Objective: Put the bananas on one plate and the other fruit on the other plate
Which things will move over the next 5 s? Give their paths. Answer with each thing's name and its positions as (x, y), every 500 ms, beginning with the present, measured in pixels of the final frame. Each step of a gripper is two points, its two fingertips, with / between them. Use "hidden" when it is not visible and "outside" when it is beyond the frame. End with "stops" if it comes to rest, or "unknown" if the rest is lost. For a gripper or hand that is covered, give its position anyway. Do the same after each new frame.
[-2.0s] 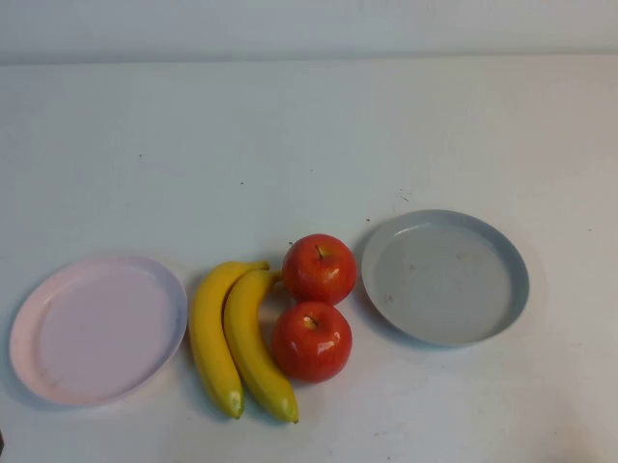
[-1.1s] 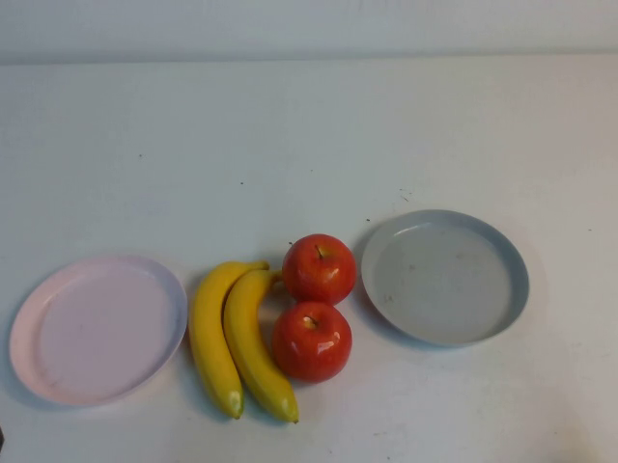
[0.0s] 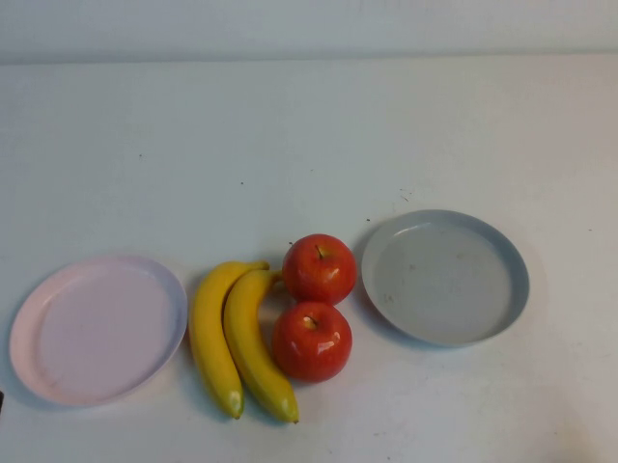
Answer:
red apple: (312, 341) (312, 341) (312, 341) (312, 341) (312, 341) (309, 337) (306, 336) (302, 321) (260, 282) (123, 282) (118, 287)
robot's left gripper: outside (19, 368)/(19, 368) (84, 322)/(84, 322) (262, 312)/(262, 312) (291, 284)/(346, 319) (285, 292)/(342, 327) (291, 303)/(348, 336) (290, 311)/(340, 341) (244, 233)/(298, 262) (96, 256)/(152, 273) (89, 257)/(153, 277)

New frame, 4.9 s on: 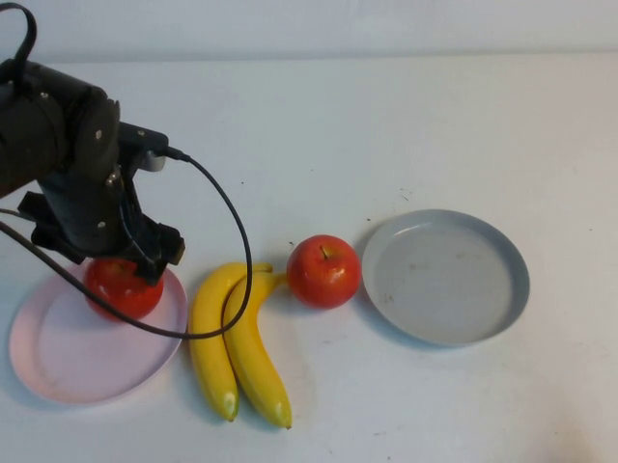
red apple: (124, 286) (94, 291) (64, 297) (56, 287) (83, 272) (87, 269) (68, 279) (64, 281) (65, 281) (59, 285) (59, 284)
red apple: (323, 271) (323, 271) (323, 271) (321, 269) (319, 268) (301, 243) (171, 304) (141, 321) stops
robot's left gripper: (90, 257)/(154, 277) (166, 227)/(228, 255) (286, 219)/(339, 251) (302, 235)/(352, 267) (304, 237)/(354, 269) (294, 226)/(338, 255) (144, 254)/(200, 279) (105, 286)/(164, 309) (108, 254)/(173, 278) (33, 197)/(35, 197) (10, 311)/(11, 311)

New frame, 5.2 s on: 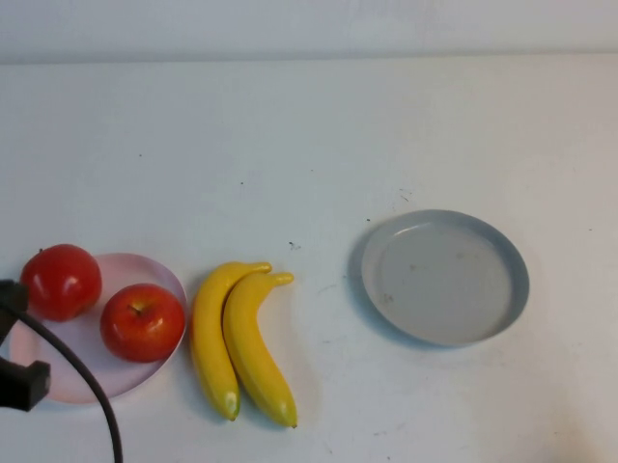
robot's left gripper: (16, 298)/(17, 298) outside outside outside stops
robot's right gripper: outside outside outside outside outside outside outside outside (527, 342)/(527, 342) (295, 358)/(321, 344) (228, 345)/(264, 329)

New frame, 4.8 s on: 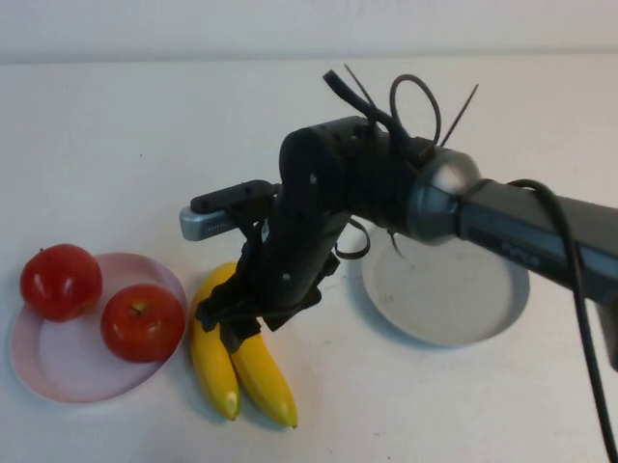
yellow banana: (253, 346) (269, 343) (312, 314) (443, 266) (463, 281) (458, 285) stops
yellow banana: (214, 336) (214, 336) (216, 334) (216, 334) (216, 334) (216, 334) (216, 334) (216, 334) (214, 335) (225, 328) (243, 317)
robot's right gripper: (230, 342)/(266, 325) (246, 351)/(279, 335) (264, 307)/(292, 293) (433, 271)/(463, 263) (436, 286)/(465, 281) (430, 266)/(471, 259) (260, 344)/(302, 325) (187, 380)/(226, 352) (198, 389)/(234, 359) (215, 374)/(247, 350) (242, 358)/(268, 341)

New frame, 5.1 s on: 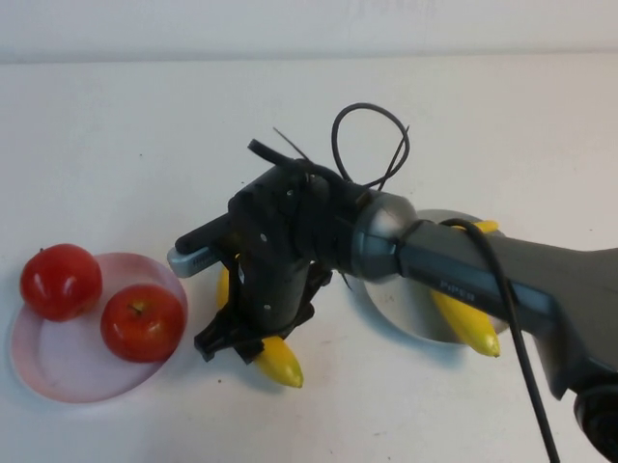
yellow banana: (247, 314) (373, 236) (395, 265) (397, 276) (405, 279) stops
robot's right gripper: (247, 353)/(273, 336) (356, 269)/(387, 262) (382, 292)/(413, 289) (382, 302)/(419, 298) (436, 256)/(441, 255) (553, 238)/(553, 238) outside outside outside outside outside

